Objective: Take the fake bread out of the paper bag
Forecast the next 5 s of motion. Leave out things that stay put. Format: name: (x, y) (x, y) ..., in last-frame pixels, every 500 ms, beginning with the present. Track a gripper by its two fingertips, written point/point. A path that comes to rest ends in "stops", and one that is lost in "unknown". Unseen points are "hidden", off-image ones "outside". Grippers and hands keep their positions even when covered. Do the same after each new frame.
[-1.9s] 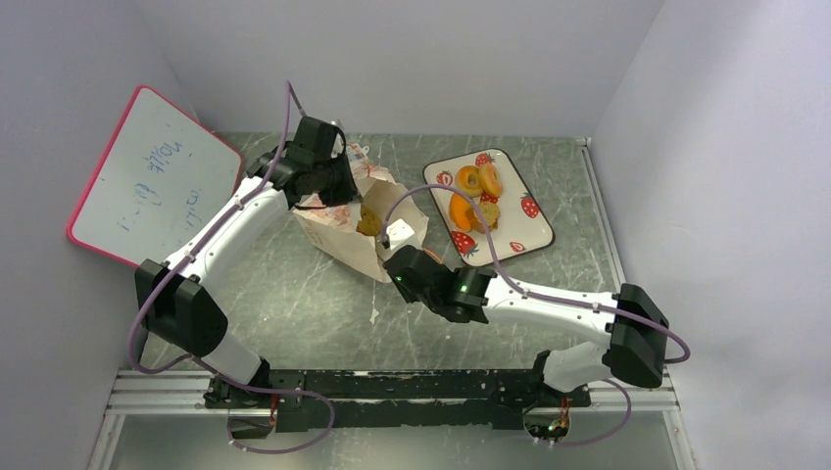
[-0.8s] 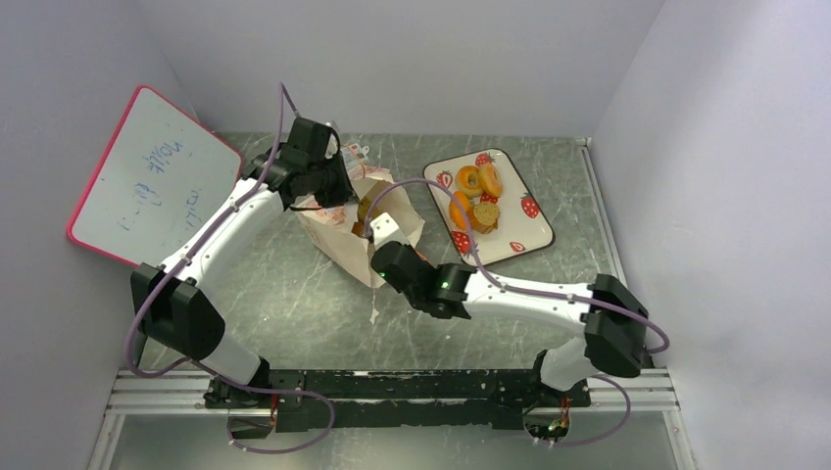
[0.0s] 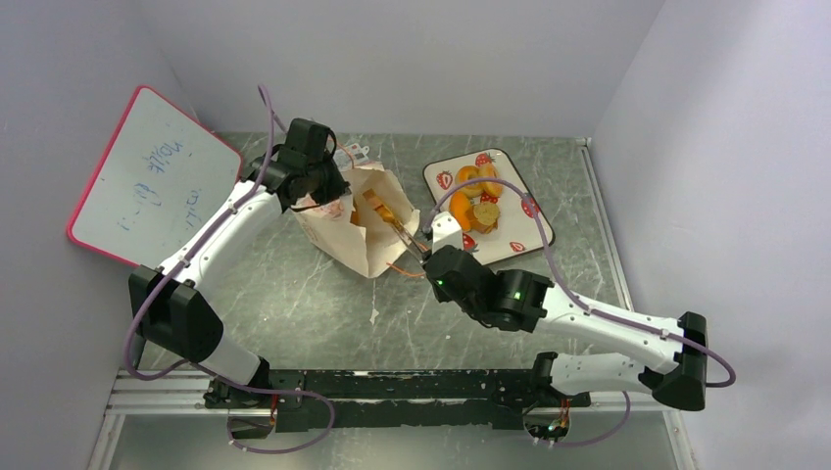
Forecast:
paper bag: (356, 217) (365, 207) (367, 198) (360, 192) (366, 209) (356, 218) (350, 223) stops
fake bread slice: (379, 208) (408, 191) (419, 176) (408, 162) (418, 133) (468, 158) (508, 184) (511, 191) stops
metal tongs with white handles: (418, 251) (445, 235) (458, 226) (456, 225) (464, 212) hidden hidden hidden hidden (517, 293) (517, 292)
robot's right gripper: (432, 272)/(438, 269) (454, 254)/(460, 252) (467, 238)/(473, 236) (465, 241)/(472, 239) (473, 222)/(480, 220) (489, 221)/(496, 221) (511, 248)/(518, 247) (507, 247)/(517, 247) (498, 242)/(516, 242) (497, 247)/(521, 249) (502, 258)/(528, 263)

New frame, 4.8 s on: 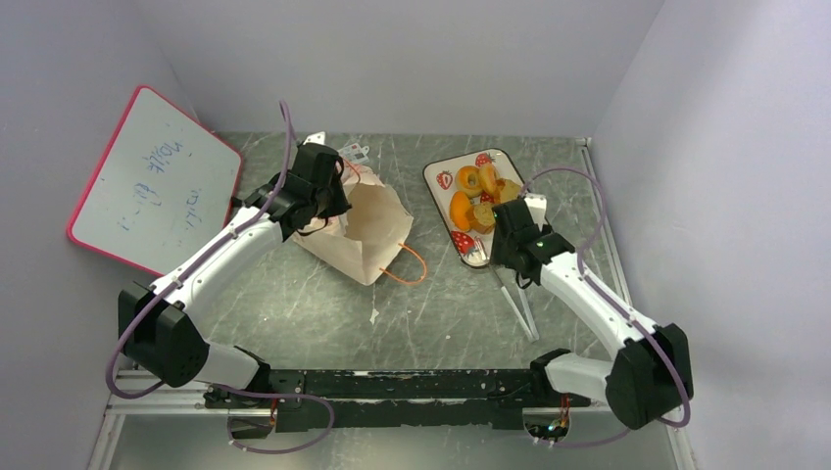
paper bag: (352, 225) (351, 228) (345, 237) (333, 242) (320, 246) (313, 251) (315, 253) (317, 253) (319, 255) stops
metal tongs with white handles: (517, 292) (517, 292) (509, 289) (476, 281) (432, 276) (416, 274) (415, 274) (415, 274) (415, 274) (415, 278) (415, 284)
robot's left gripper: (346, 203)/(347, 202) (345, 207)/(346, 207) (333, 216)/(334, 216) (321, 221)/(322, 221) (301, 225)/(302, 224) (296, 230)/(297, 230) (294, 236)/(295, 236) (297, 236)/(298, 236) (299, 238)/(300, 237) stops
robot's right gripper: (503, 255)/(530, 260) (504, 262)/(527, 268) (510, 278)/(514, 279) (490, 271)/(492, 272) (437, 264)/(439, 263) (409, 253)/(425, 249) (426, 254)/(433, 253) (407, 279)/(440, 271) (405, 285)/(439, 277) (404, 286)/(429, 282) (412, 299)/(423, 296)

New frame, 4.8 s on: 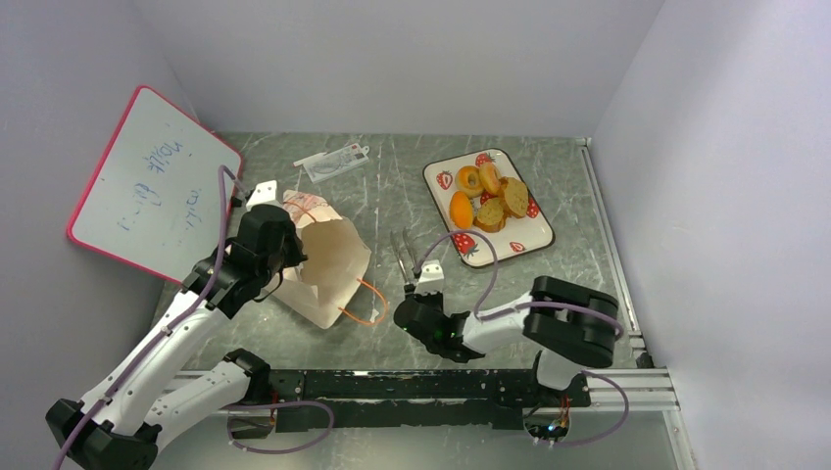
paper bag: (319, 258) (325, 259) (329, 258) (331, 256) stops
metal tongs with white handles: (414, 282) (418, 287) (423, 279) (430, 270) (420, 273) (398, 288) (375, 295) (366, 295) (361, 292) (357, 295) (354, 296)
robot's left gripper: (299, 242)/(300, 242) (310, 243)/(311, 243) (312, 239)/(313, 239) (315, 240)/(316, 240) (319, 235)/(320, 235) (323, 227)/(324, 227) (323, 231)/(324, 231) stops
robot's right gripper: (410, 296)/(422, 294) (415, 298)/(425, 296) (424, 286)/(434, 285) (431, 273)/(442, 272) (423, 283)/(433, 280) (401, 303)/(410, 299) (373, 310)/(382, 307) (368, 297)/(378, 296) (360, 301)/(373, 303) (352, 301)/(364, 304) (348, 300)/(360, 305)

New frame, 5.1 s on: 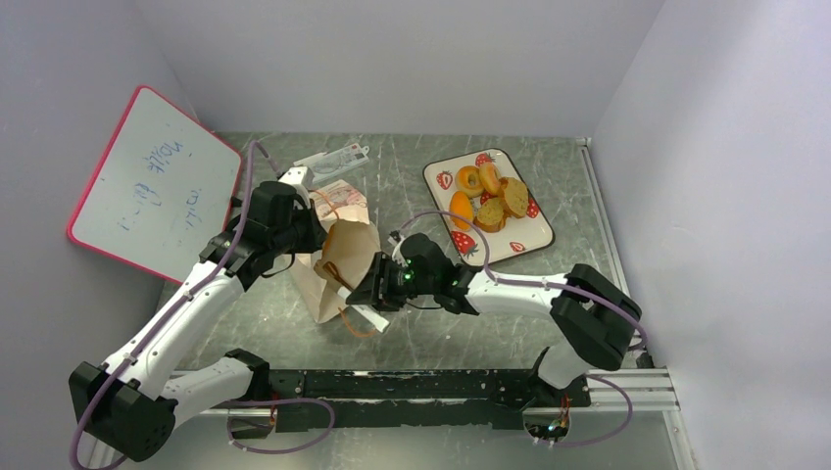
paper bag: (335, 251) (332, 250) (330, 248) (331, 247) (324, 246) (306, 253) stops
metal tongs with white handles: (353, 296) (349, 291) (343, 287) (348, 287) (359, 287) (371, 291) (371, 291) (371, 291) (368, 289) (363, 286) (354, 287)
robot's left gripper: (327, 235)/(327, 235) (329, 236)/(330, 236) (328, 239)/(329, 239) (322, 237)/(323, 237) (305, 231)/(306, 230) (295, 234)/(296, 234) (296, 234)/(297, 234) (296, 234)/(297, 234) (299, 235)/(300, 234) (302, 235)/(303, 235) (307, 239)/(308, 238)
robot's right gripper: (347, 300)/(359, 305) (345, 295)/(356, 302) (340, 293)/(347, 299) (347, 291)/(351, 294) (365, 287)/(369, 290) (375, 297)/(379, 299) (370, 293)/(377, 297) (373, 295)/(382, 299) (367, 290)/(375, 295) (363, 286)/(373, 293) (353, 291)/(362, 297)

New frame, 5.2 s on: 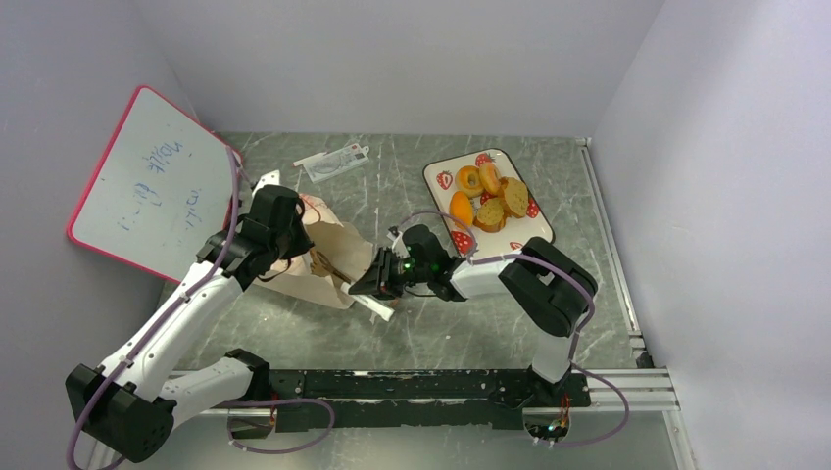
paper bag: (313, 253) (306, 253) (300, 253) (289, 244) (289, 246) (296, 246) (323, 218) (351, 216) (354, 219) (349, 220) (343, 218)
long fake bread loaf: (309, 252) (319, 247) (328, 243) (354, 235) (401, 196) (448, 168) (469, 172) (476, 178) (477, 181) stops
metal tongs with white handles: (351, 286) (371, 284) (390, 282) (414, 268) (445, 246) (473, 230) hidden (483, 244) (483, 246) stops
robot's left gripper: (308, 239)/(309, 239) (300, 237)/(300, 237) (290, 231)/(291, 231) (282, 231)/(283, 231) (275, 232)/(276, 231) (285, 231)/(286, 230) (296, 201)/(297, 200) (322, 212)/(323, 212) (326, 218)/(327, 217) (322, 214)/(322, 213) (316, 213)/(316, 213)
robot's right gripper: (352, 293)/(356, 295) (370, 286)/(374, 288) (393, 286)/(397, 288) (418, 275)/(424, 276) (440, 244)/(447, 245) (468, 225)/(476, 225) (484, 218)/(492, 218) (489, 235)/(497, 234) (487, 245)/(494, 244) (482, 255)/(496, 254) (481, 258)/(495, 258)

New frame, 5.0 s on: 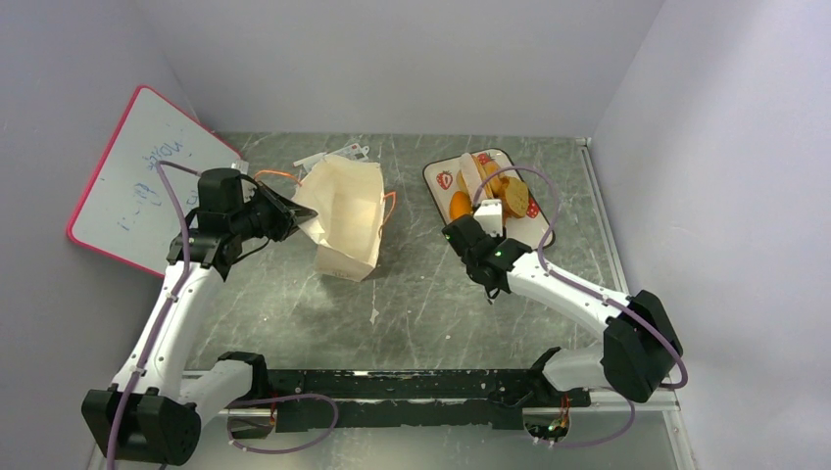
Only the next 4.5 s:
metal tongs with white handles: (484, 252) (484, 253) (477, 257) (458, 260) (437, 253) (423, 244) (416, 245) stops
robot's left gripper: (315, 213)/(315, 213) (311, 213)/(311, 212) (308, 212)/(309, 211) (300, 214)/(300, 213) (298, 212)/(298, 211) (308, 211)/(309, 210) (308, 204)/(308, 200) (304, 194)/(307, 178) (300, 204)/(307, 175) (285, 198)/(300, 169)
robot's right gripper: (481, 260)/(496, 260) (481, 260)/(496, 261) (480, 268)/(494, 269) (455, 266)/(469, 266) (423, 260)/(434, 259) (416, 250)/(427, 249) (407, 251)/(424, 251) (407, 247)/(425, 246) (393, 233)/(413, 232) (376, 222)/(396, 220)

